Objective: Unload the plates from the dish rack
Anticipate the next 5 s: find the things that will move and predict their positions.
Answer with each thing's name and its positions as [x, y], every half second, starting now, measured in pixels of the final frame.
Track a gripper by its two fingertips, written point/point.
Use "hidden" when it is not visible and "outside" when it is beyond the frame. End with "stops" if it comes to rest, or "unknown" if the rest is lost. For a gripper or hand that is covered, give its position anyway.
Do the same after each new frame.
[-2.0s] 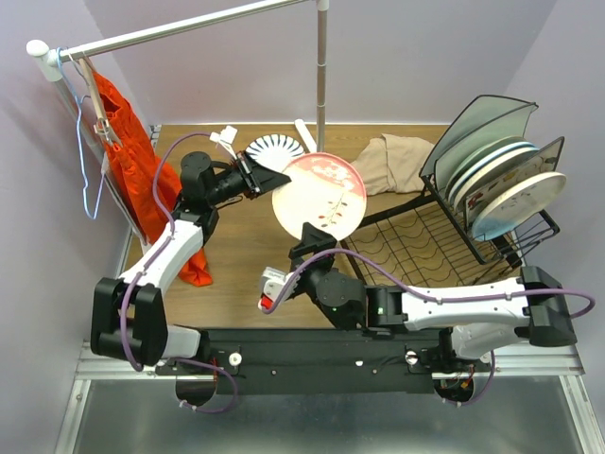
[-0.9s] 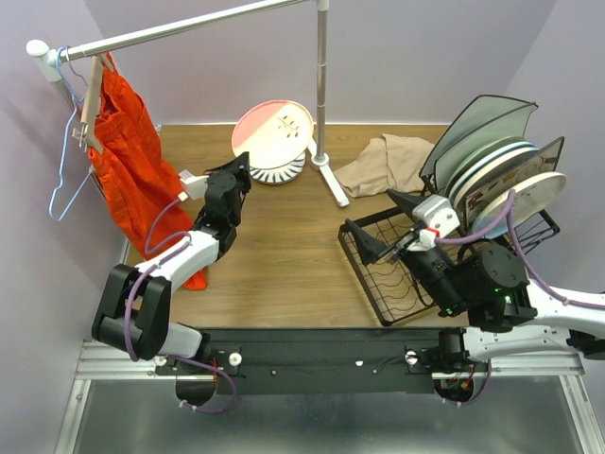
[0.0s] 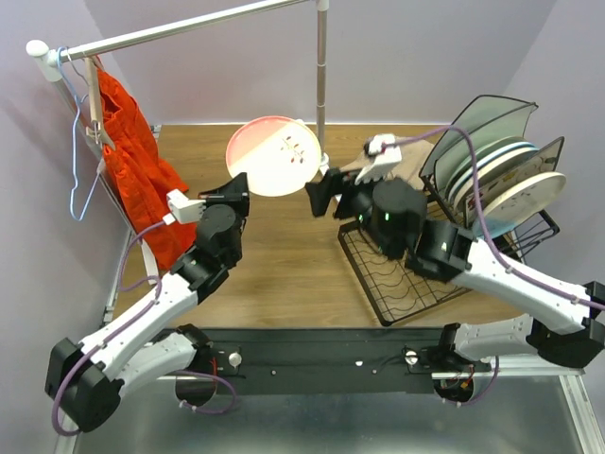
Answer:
pink and cream plate: [273, 156] [261, 163] [258, 162] [262, 167] [265, 123] [243, 159] [223, 178] [215, 189] [217, 194] stops
robot's left gripper: [242, 175]/[242, 174] [226, 182]/[226, 181] [225, 185]/[224, 183] [227, 190]/[225, 174] [220, 194]/[232, 177] [201, 187]/[221, 175] [184, 194]/[201, 186] [183, 196]/[200, 188] [187, 195]/[205, 186] [193, 178]/[218, 171] [245, 171]/[274, 178]
robot's right gripper: [305, 183]/[340, 177] [304, 156]/[326, 162] [297, 161]/[297, 161] [301, 163]/[302, 164] [298, 126]/[299, 127] [268, 152]/[268, 153] [243, 182]/[244, 182] [234, 183]/[239, 186] [246, 195]/[254, 200] [261, 183]/[273, 187] [335, 153]/[346, 156]

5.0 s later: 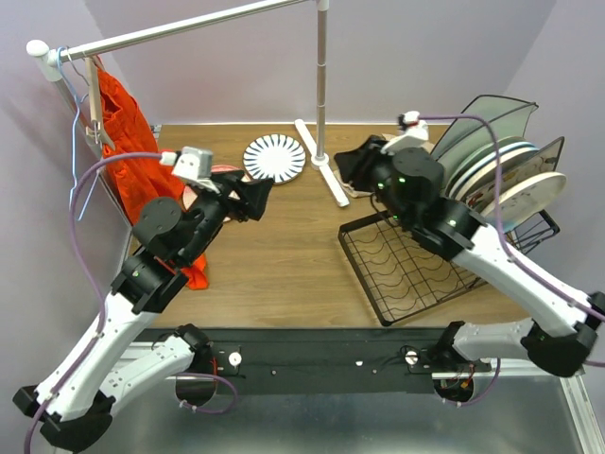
robot's left gripper: [245, 171]/[274, 178] [306, 176]/[327, 191] [418, 180]/[437, 199] [480, 184]/[500, 204] [498, 187]/[517, 205] [499, 195]/[517, 212] [500, 198]/[515, 214] [506, 203]/[510, 208] stops
robot's right gripper: [335, 153]/[347, 156] [412, 121]/[426, 125] [504, 103]/[511, 104] [574, 123]/[574, 122] [585, 135]/[584, 134] [596, 141]/[595, 139] [593, 141]/[593, 139] [594, 140]/[594, 139] [600, 142]/[599, 142] outside outside

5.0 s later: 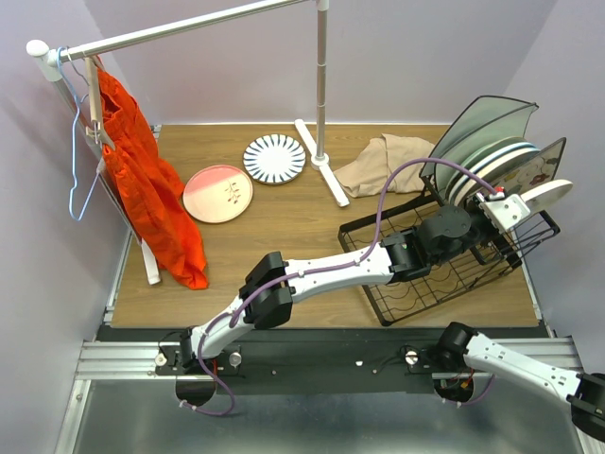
blue and cream plate: [525, 206] [535, 195] [553, 184] [541, 166] [439, 152] [303, 174] [271, 223] [277, 239] [281, 247] [292, 209] [269, 176]
robot's left gripper: [508, 202]/[512, 207] [516, 194]/[521, 199] [526, 178]/[532, 183] [505, 158]/[512, 163] [403, 143]/[410, 147] [252, 172]/[255, 172] [234, 214]/[236, 215] [243, 224]/[245, 225] [238, 222]/[239, 224] [227, 220]/[232, 217] [231, 218]/[249, 214]
robot's right gripper: outside outside outside outside [541, 126]/[548, 125] [353, 170]/[369, 158] [310, 216]/[316, 201] [307, 233]/[307, 224] [312, 236]/[312, 233] [325, 206]/[326, 205] [291, 173]/[294, 174]

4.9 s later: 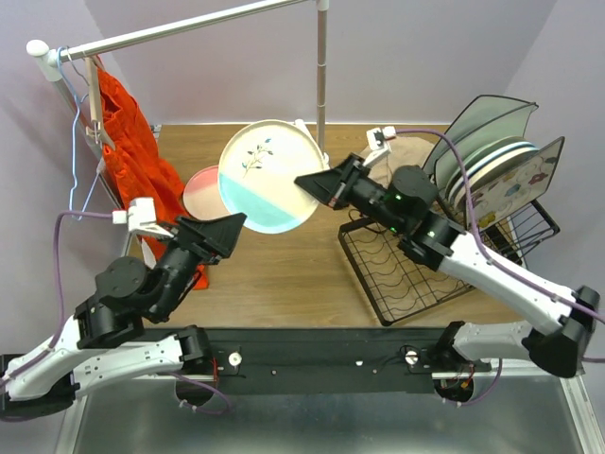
blue and cream plate: [272, 176] [249, 175] [234, 177] [226, 180] [226, 181] [228, 182] [230, 186] [231, 188] [232, 188] stops
robot's left gripper: [228, 218]/[244, 213] [217, 223]/[238, 226] [205, 227]/[224, 232] [199, 229]/[216, 235] [195, 231]/[211, 235] stops
robot's right gripper: [297, 176]/[300, 177] [270, 172]/[274, 173] [246, 173]/[250, 174] [237, 177]/[241, 178] [239, 179]/[243, 181] [238, 177]/[245, 182] [243, 189]/[250, 194] [244, 193]/[253, 197] [245, 191]/[254, 195] [246, 195]/[258, 201] [250, 199]/[263, 204]

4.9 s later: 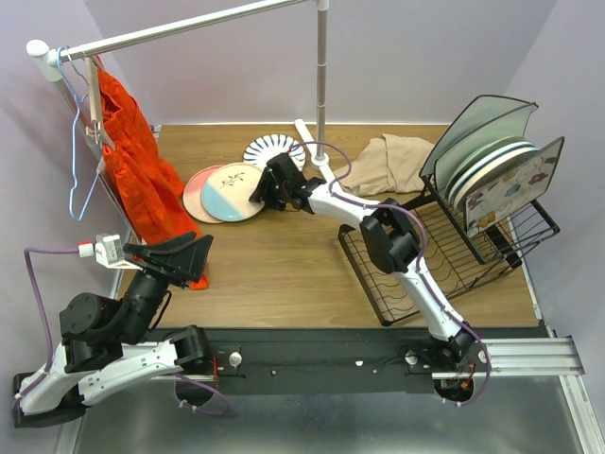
blue and cream plate: [233, 192] [234, 192] [232, 191] [227, 190] [222, 190] [220, 192] stops
robot's right gripper: [249, 199]/[263, 204] [255, 196]/[267, 201] [259, 195]/[264, 197] [252, 191]/[257, 193] [248, 192]/[251, 194] [245, 194]/[252, 198] [247, 192]/[256, 196] [250, 191]/[255, 193] [247, 186]/[249, 187] [248, 188]/[251, 189] [256, 168]/[283, 170]

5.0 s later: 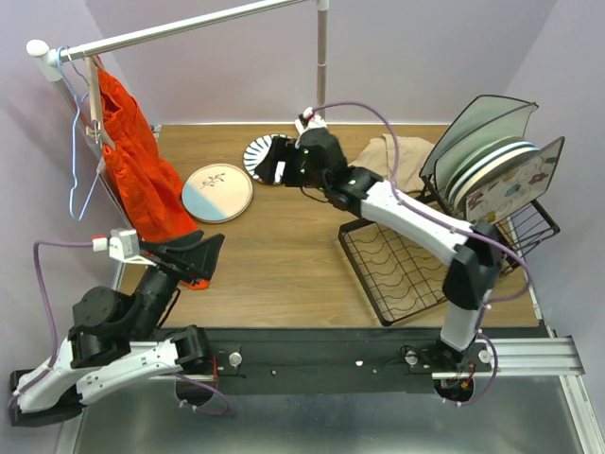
square floral plate: [510, 188] [510, 188] [510, 188] [510, 188] [510, 188] [510, 188] [512, 189] [514, 190] [516, 192] [520, 196] [522, 198]
robot's left gripper: [202, 230]/[222, 234] [255, 220]/[282, 228] [336, 186]/[364, 201] [418, 159]/[446, 178] [469, 167]/[495, 190] [476, 177]/[499, 199] [486, 186]/[504, 205] [490, 187]/[504, 202] [487, 188]/[506, 207] [484, 196]/[500, 214] [486, 203]/[495, 213]
robot's right gripper: [256, 168]/[283, 170] [313, 127]/[343, 124] [419, 120]/[444, 114] [494, 139]/[507, 128] [534, 153]/[541, 139] [540, 154]/[545, 141] [538, 154]/[545, 141] stops

